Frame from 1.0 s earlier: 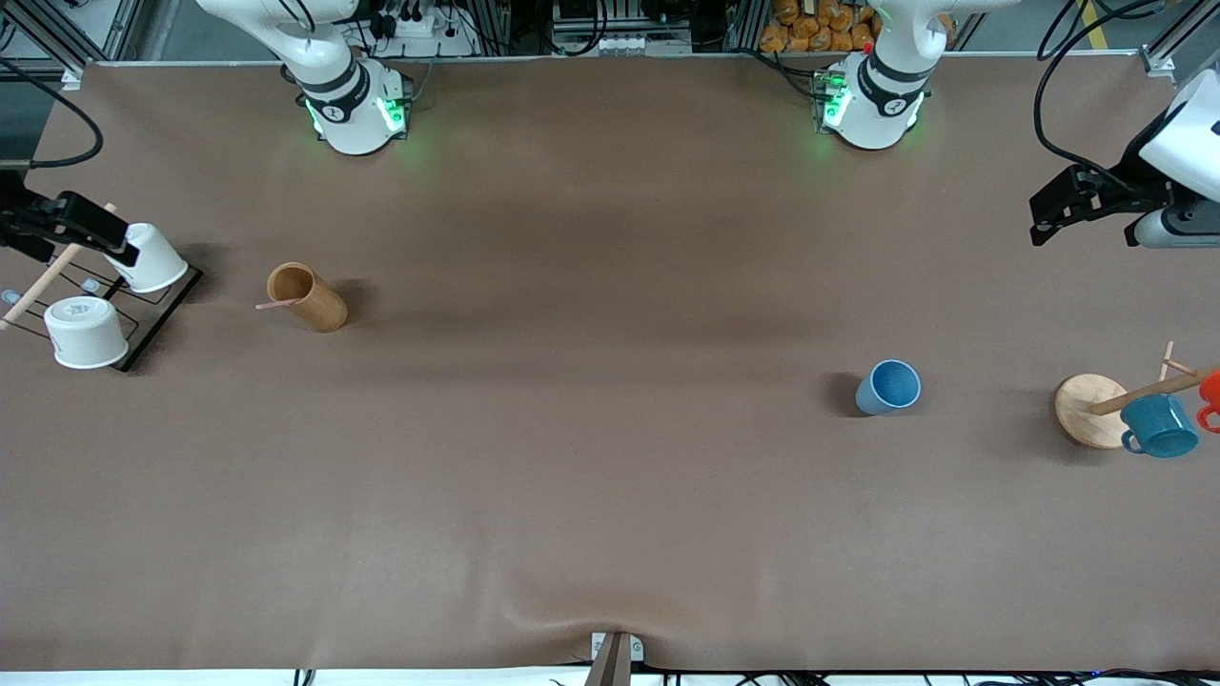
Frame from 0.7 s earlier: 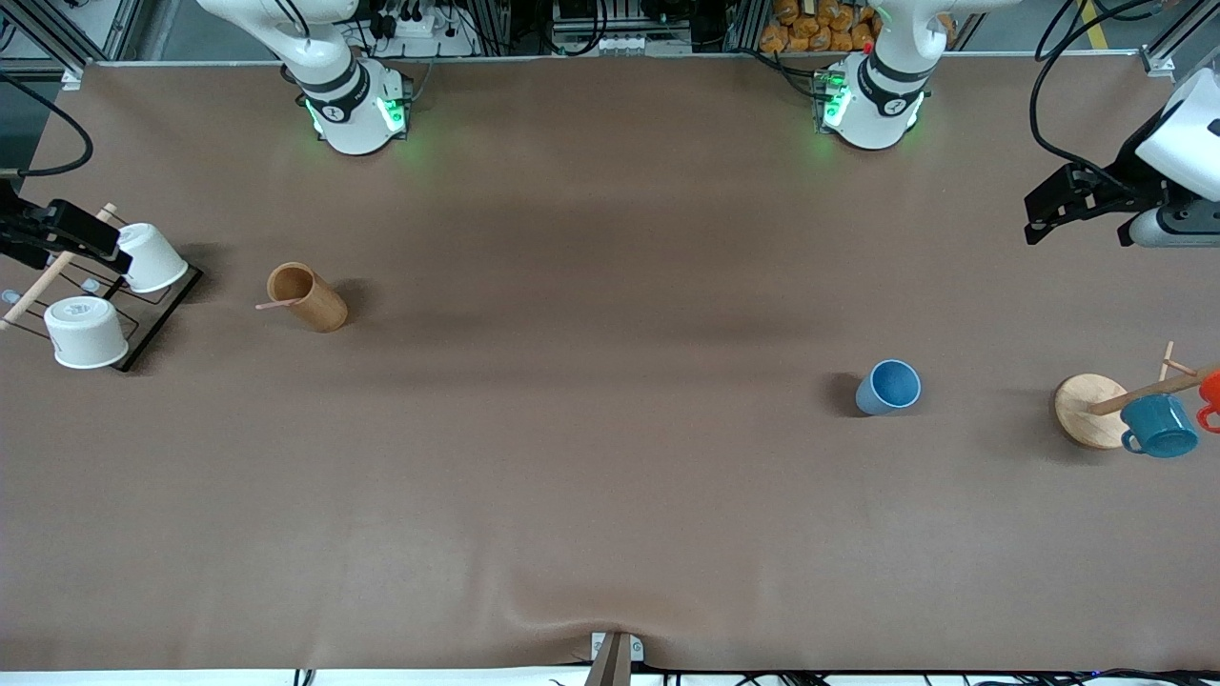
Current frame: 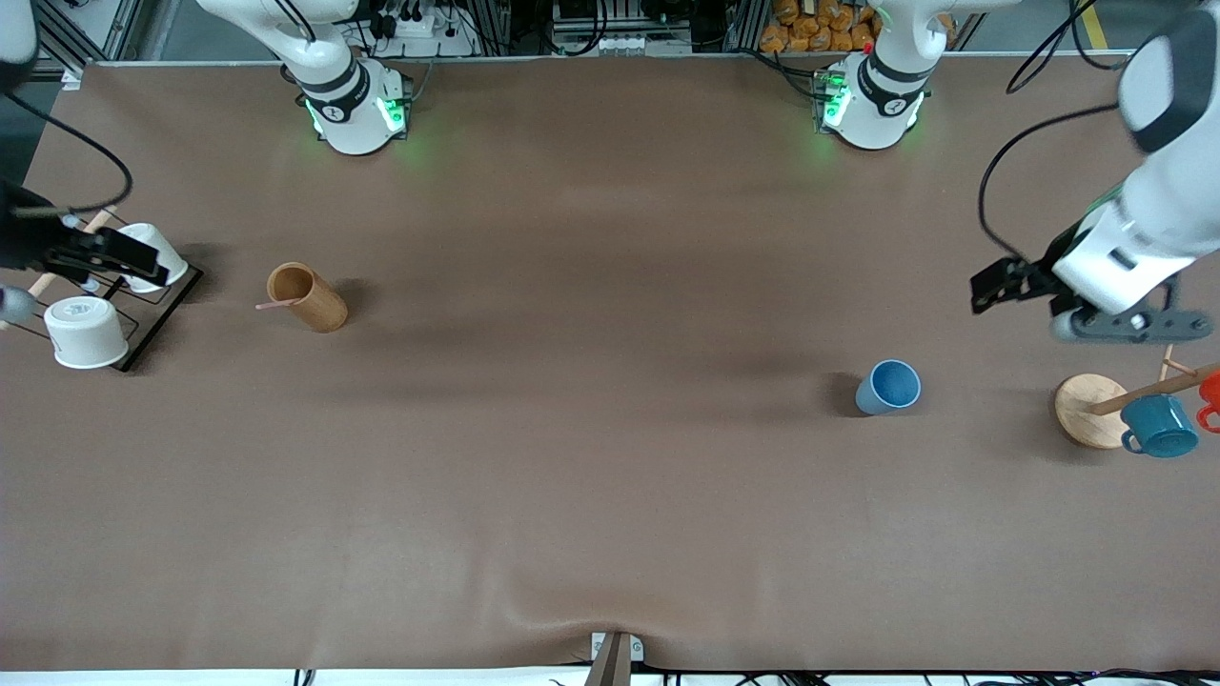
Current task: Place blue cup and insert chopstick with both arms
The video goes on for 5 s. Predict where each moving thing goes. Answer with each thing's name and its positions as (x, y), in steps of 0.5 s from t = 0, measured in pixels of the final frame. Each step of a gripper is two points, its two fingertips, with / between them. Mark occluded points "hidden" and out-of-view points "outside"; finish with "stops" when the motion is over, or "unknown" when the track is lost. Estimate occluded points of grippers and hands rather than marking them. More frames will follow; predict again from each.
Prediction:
blue cup: (888, 387) (888, 387) (888, 387) (886, 387) (880, 389) (808, 377) (682, 339) (609, 310) (597, 299) stops
pink chopstick: (286, 303) (286, 303) (286, 303) (286, 303) (286, 301) (287, 301) (280, 297) (269, 286) (290, 274) (420, 258) (528, 261)
robot's left gripper: (976, 310)/(1049, 312) (928, 347)/(990, 348) (900, 377)/(956, 379) (897, 390)/(937, 390) (902, 393)/(908, 393) (834, 384)/(836, 384) (687, 332)/(689, 332) (617, 302)/(620, 302) (599, 306)/(625, 300) (626, 311)/(683, 296) (740, 331)/(800, 309)
robot's right gripper: (92, 276)/(164, 278) (189, 294)/(249, 295) (235, 299)/(287, 301) (262, 304)/(293, 305) (262, 300)/(280, 302) (266, 296)/(271, 297) (257, 290)/(262, 291) (210, 275)/(217, 275) (242, 249)/(251, 249) (392, 224)/(399, 226) (516, 224)/(523, 226)

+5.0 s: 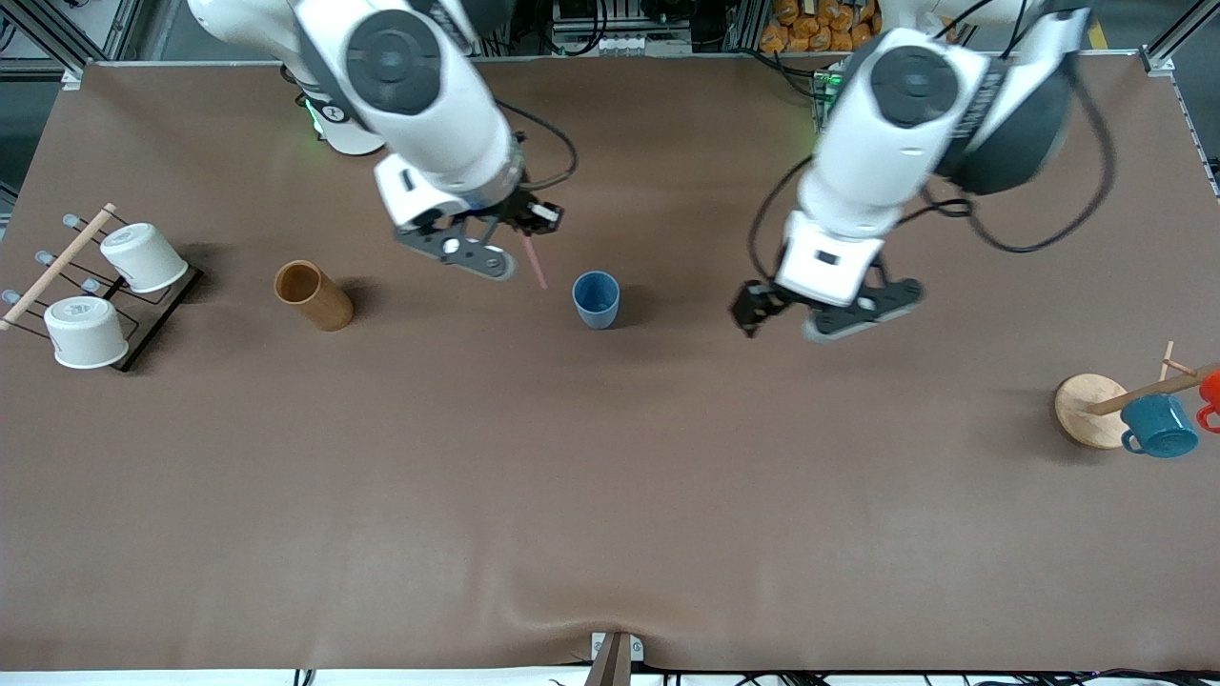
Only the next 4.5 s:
pink chopstick: (536, 261) (580, 265) (590, 284) (585, 300) stops
robot's left gripper: (749, 332)/(810, 311) (889, 317)/(959, 302) (941, 274)/(1018, 262) (999, 258)/(1081, 251) (1031, 248)/(1112, 242) (1037, 245)/(1116, 239) (1037, 233)/(1117, 228) (1035, 230)/(1115, 225) (1036, 224)/(1116, 219) (1043, 221)/(1125, 217)
robot's right gripper: (522, 224)/(529, 227) (570, 228)/(577, 231) (598, 235)/(604, 237) (576, 248)/(611, 264) (455, 247)/(516, 275) (337, 268)/(402, 290) (209, 285)/(278, 300) (105, 283)/(176, 284) (141, 261)/(209, 258) (106, 261)/(178, 259)

